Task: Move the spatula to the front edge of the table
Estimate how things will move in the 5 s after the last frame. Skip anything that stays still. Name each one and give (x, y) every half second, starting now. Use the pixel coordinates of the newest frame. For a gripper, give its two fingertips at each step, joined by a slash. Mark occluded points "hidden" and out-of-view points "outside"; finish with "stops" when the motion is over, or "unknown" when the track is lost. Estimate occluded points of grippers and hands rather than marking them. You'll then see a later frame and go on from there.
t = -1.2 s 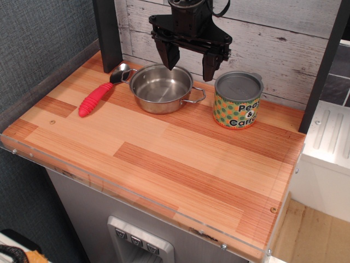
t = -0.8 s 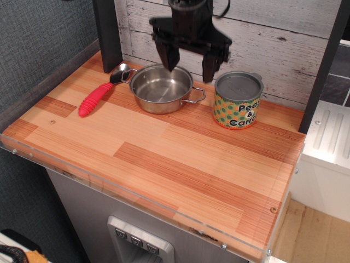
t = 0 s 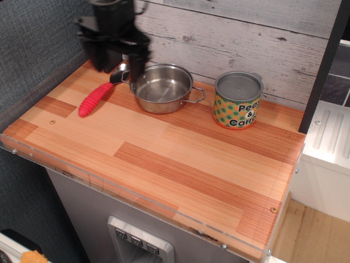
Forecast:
spoon with red handle: (103, 91) (103, 91) (103, 91) (103, 91) (101, 93) (93, 98) (82, 102) (80, 108) (96, 120) (84, 132) (78, 143)
black robot gripper: (100, 71)/(135, 82) (75, 79)/(106, 91) (79, 90)/(106, 101) (83, 96)/(104, 106) (84, 100)/(100, 108) (77, 107)/(94, 114) (67, 116)/(87, 121) (66, 126)/(91, 129) (89, 142)/(114, 138) (87, 154)/(106, 144) (88, 162)/(103, 148)

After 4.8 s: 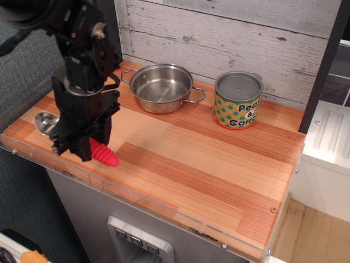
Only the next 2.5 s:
spoon with red handle: (76, 140) (81, 147) stops
black robot gripper: (86, 161)/(102, 147) (91, 164)/(104, 149) (85, 165)/(104, 146) (75, 151)/(104, 130) (76, 120)/(117, 111) (95, 98)/(138, 101)

